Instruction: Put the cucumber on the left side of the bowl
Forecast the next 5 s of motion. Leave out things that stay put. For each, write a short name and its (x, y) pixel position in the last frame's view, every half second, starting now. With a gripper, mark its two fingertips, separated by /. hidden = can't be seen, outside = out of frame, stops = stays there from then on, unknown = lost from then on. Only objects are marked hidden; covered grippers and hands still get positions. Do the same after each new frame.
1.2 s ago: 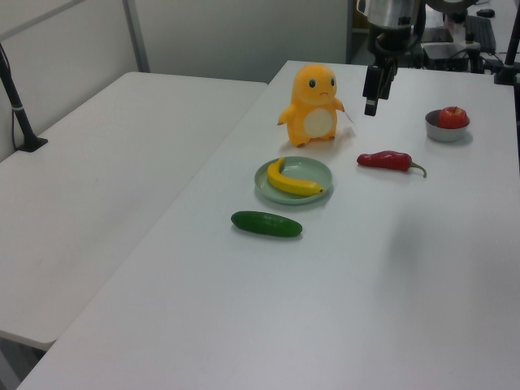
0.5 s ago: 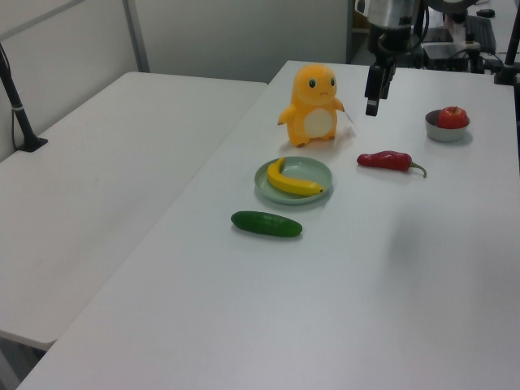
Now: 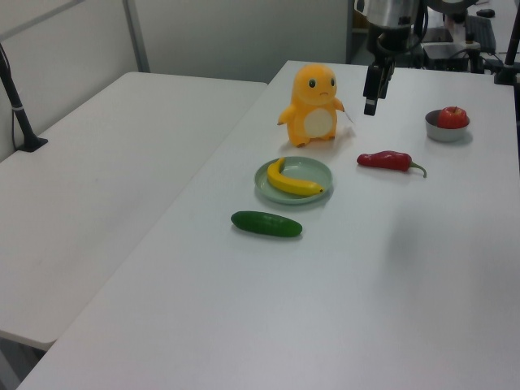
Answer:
green cucumber: (266, 224) (266, 224) (266, 224) (266, 224) (266, 224) (268, 222) (272, 190) (289, 151) (362, 121) (412, 99) (436, 110)
gripper: (380, 100)/(369, 115) (368, 105)/(357, 120) (323, 131)/(305, 144) (297, 174)/(276, 191) (283, 200)/(262, 219) (276, 212)/(259, 231) (269, 208)/(259, 219) (286, 149)/(277, 159) (365, 119)/(360, 130) (415, 89)/(412, 99) (439, 106)/(437, 115)

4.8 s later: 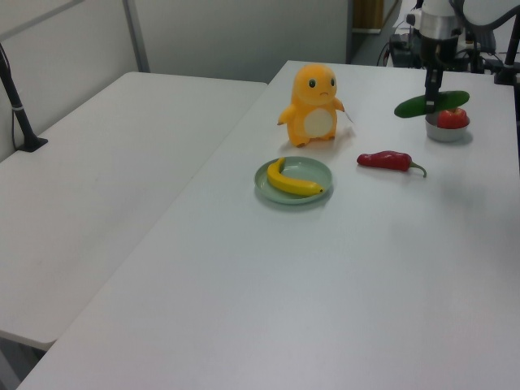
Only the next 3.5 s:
green cucumber: (432, 104) (442, 118) (436, 130) (433, 142) (431, 149) stops
gripper: (430, 102)/(428, 112) (442, 117)/(440, 126) (436, 131)/(433, 140) (437, 129)/(433, 142) (419, 107)/(410, 123) (387, 45)/(373, 56) (380, 76)/(370, 89) (378, 91)/(369, 105)

